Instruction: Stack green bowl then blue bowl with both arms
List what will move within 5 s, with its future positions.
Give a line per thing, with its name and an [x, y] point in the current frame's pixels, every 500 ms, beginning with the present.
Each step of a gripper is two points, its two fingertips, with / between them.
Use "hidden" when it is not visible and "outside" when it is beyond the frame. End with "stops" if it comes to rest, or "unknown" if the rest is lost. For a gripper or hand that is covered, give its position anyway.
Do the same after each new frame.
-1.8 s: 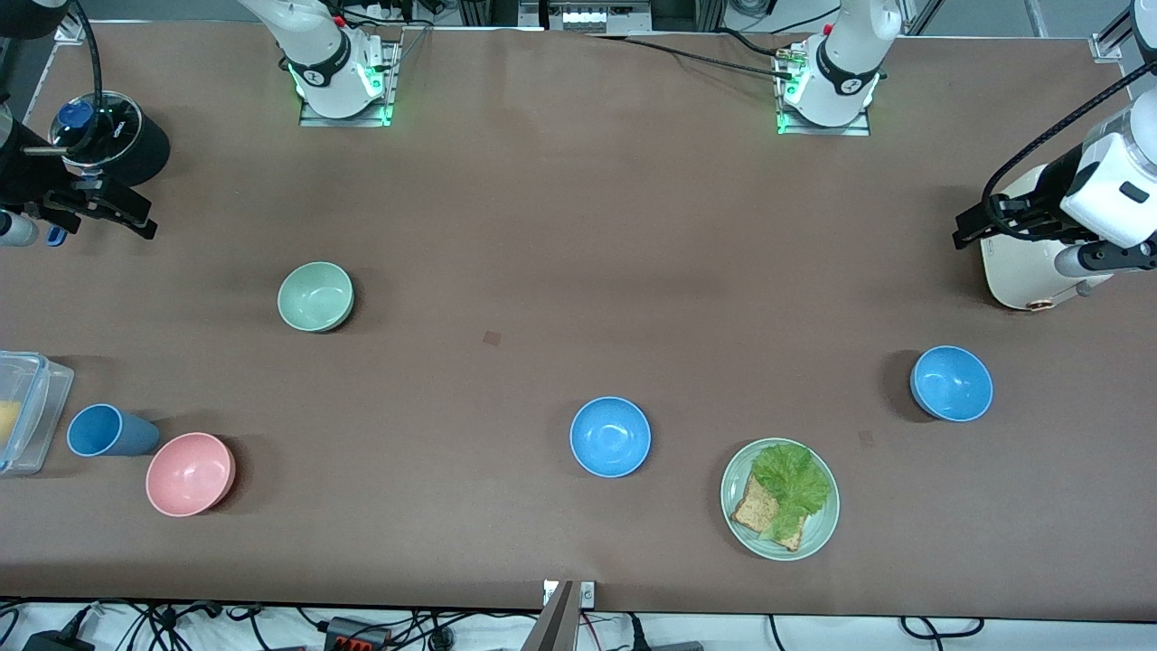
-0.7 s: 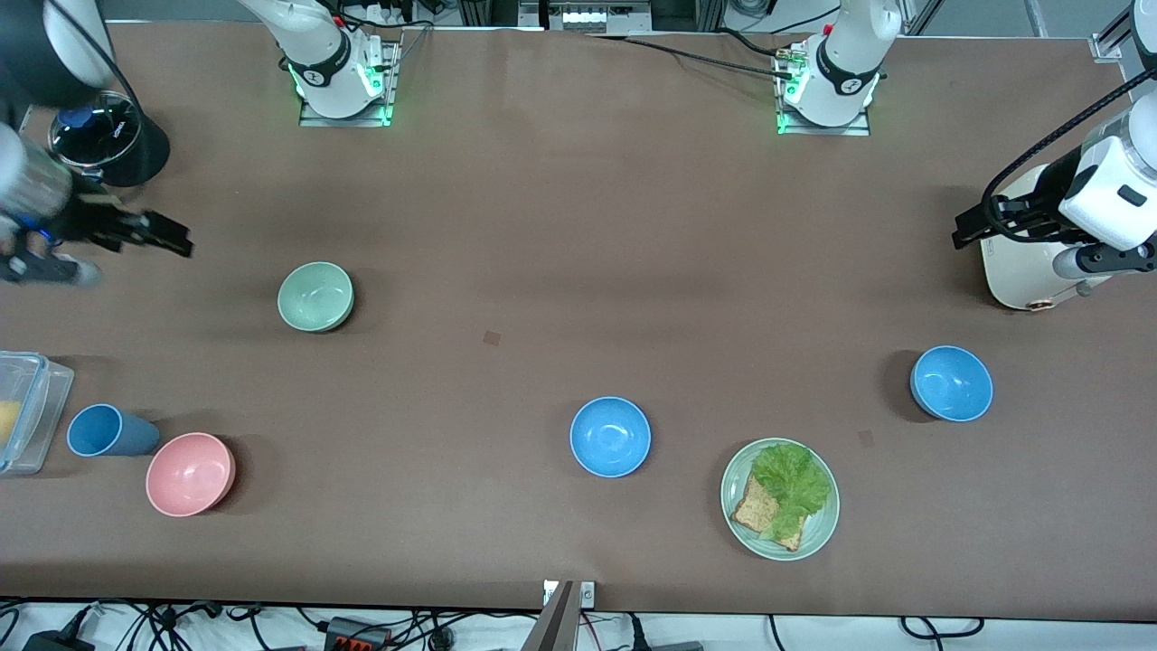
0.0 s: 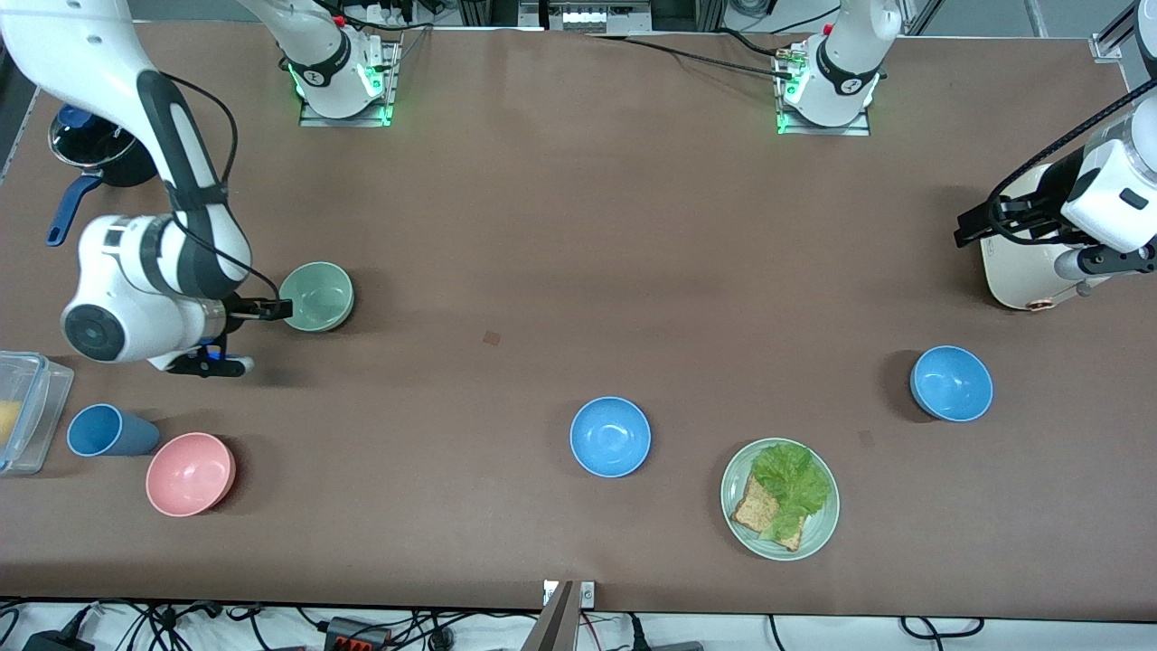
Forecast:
green bowl: [316, 297] [316, 297] [343, 301] [402, 304] [529, 270] [576, 252] [589, 259] stops
robot's left gripper: [959, 240]/[1027, 233] [959, 240]/[1026, 232] [953, 236]/[1020, 228] [954, 235]/[1019, 226] [974, 245]/[1037, 238] [1007, 297]/[1062, 291] [984, 347]/[1033, 347] [963, 372]/[1009, 372] [962, 381]/[995, 382] [970, 382]/[980, 382] [972, 372]/[974, 373]
robot's right gripper: [237, 301]/[286, 304] [253, 291]/[298, 295] [276, 286]/[292, 288] [362, 306]/[364, 306] [502, 266]/[504, 266] [543, 253]/[545, 253] [541, 270]/[569, 270] [397, 320]/[448, 329] [243, 331]/[298, 341] [104, 320]/[166, 329] [34, 296]/[104, 301]

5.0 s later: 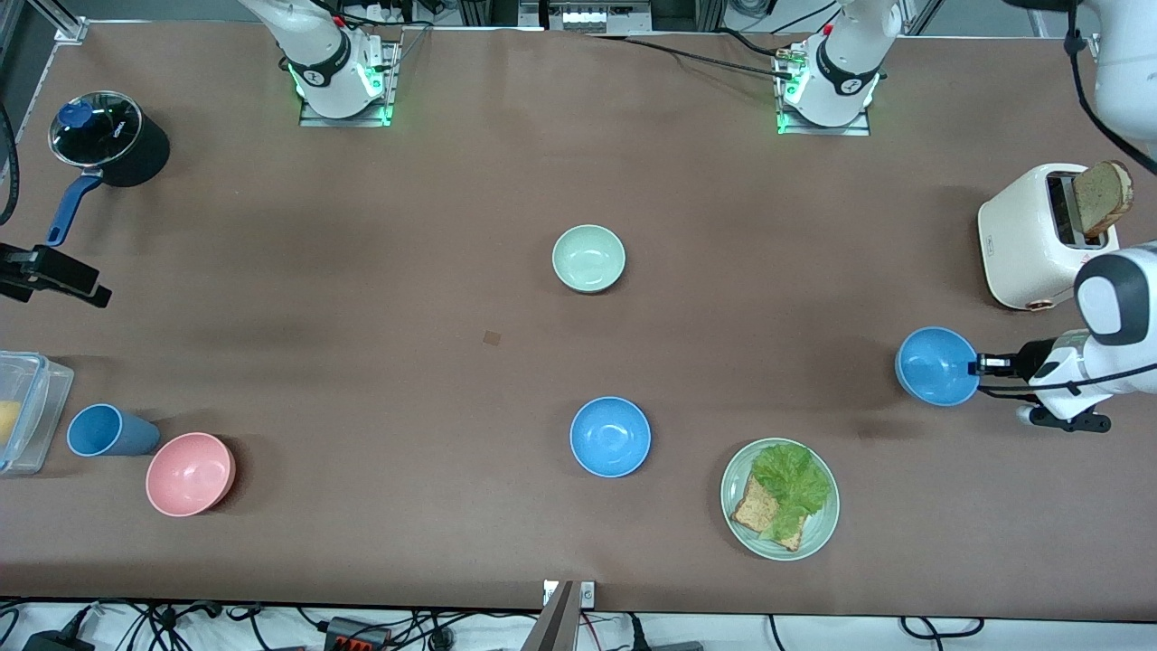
blue bowl: [936, 365] [848, 342] [759, 318] [677, 296] [619, 275] [593, 263] [599, 258] [592, 252] stops
robot's left gripper: [971, 370]/[973, 370] [928, 330]/[930, 330] [812, 292]/[814, 291] [693, 272]/[695, 271] [610, 244]/[612, 242] [622, 243]/[624, 241] [625, 238]/[627, 237] [617, 230]/[619, 229] [618, 242]/[629, 234] [653, 261]/[666, 252] [761, 292]/[796, 278]
robot's right gripper: [34, 294]/[105, 300] [49, 258]/[120, 263] [75, 241]/[144, 246] stops

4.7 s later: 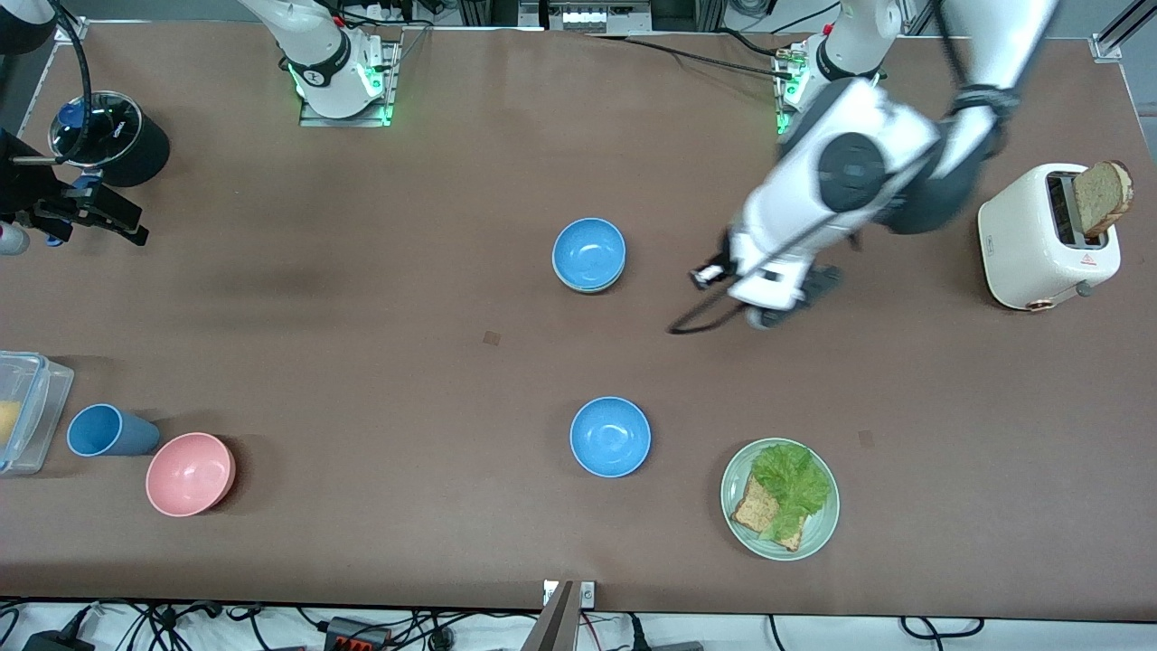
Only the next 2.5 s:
robot's left gripper: [702, 281]/[726, 266] [821, 301]/[861, 290] [933, 297]/[995, 293] [986, 247]/[1056, 240] [964, 242]/[1034, 237] [967, 242]/[1036, 237]

